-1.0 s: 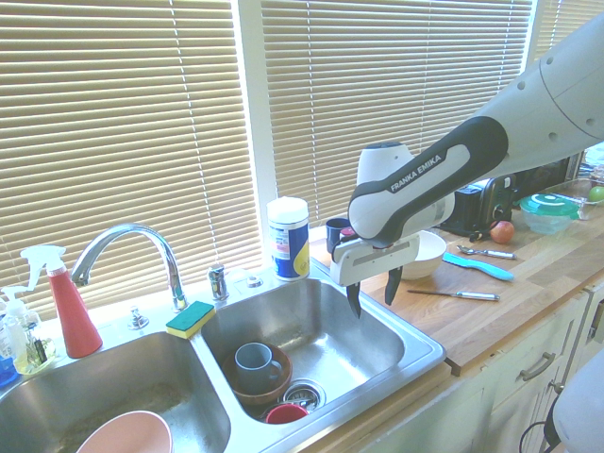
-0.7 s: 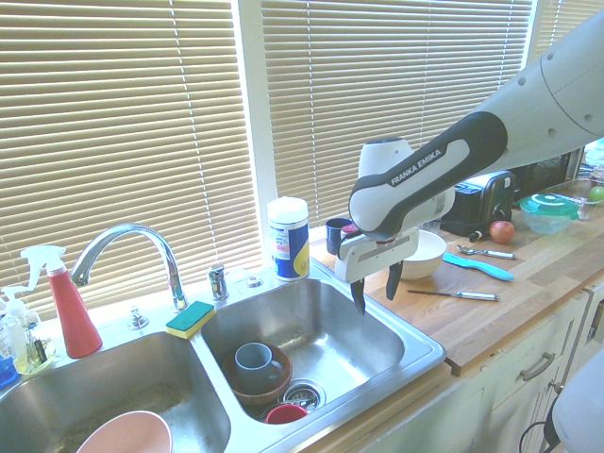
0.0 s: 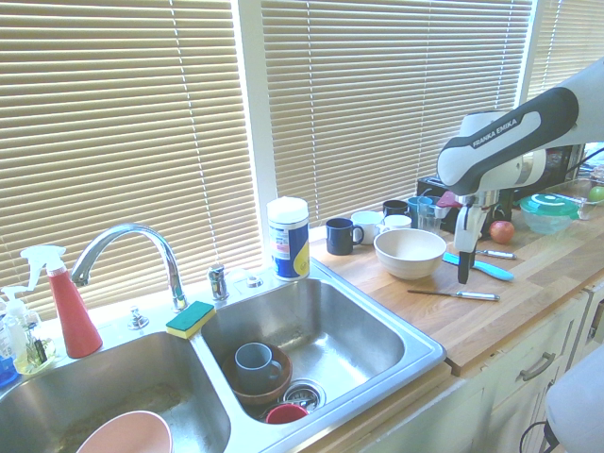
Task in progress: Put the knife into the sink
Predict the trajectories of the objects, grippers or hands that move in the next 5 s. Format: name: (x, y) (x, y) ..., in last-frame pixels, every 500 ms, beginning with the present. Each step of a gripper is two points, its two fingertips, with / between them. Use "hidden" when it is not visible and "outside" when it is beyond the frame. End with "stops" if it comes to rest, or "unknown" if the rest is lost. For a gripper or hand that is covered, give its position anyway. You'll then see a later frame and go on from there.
knife with silver handle: (455, 294) (455, 294) (455, 294) (455, 294) (455, 294) (455, 291) (449, 288) (421, 284) (372, 282) (327, 309) (317, 351)
robot gripper: (462, 284)/(469, 269) (476, 296)/(484, 279) (475, 308)/(483, 290) (475, 307)/(482, 292) (476, 304)/(481, 293) (476, 302)/(480, 296) (471, 299)/(474, 294) (440, 297)/(445, 291) (385, 297)/(392, 292) (335, 325)/(344, 322) (324, 366)/(332, 362)

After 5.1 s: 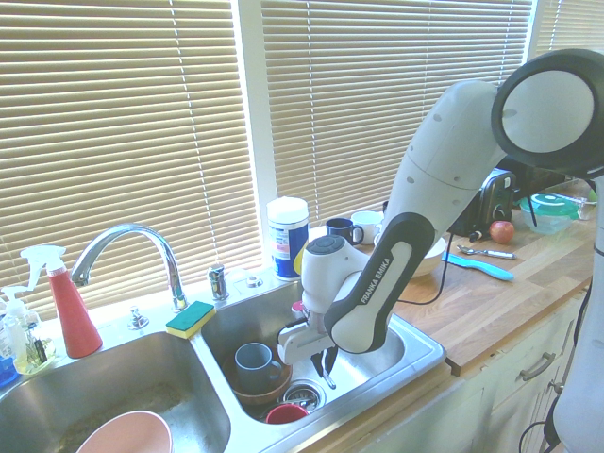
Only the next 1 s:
knife with silver handle: (314, 361) (312, 369) (310, 376)
robot gripper: (321, 377)/(328, 373) (319, 385)/(328, 382) (318, 393)/(328, 391)

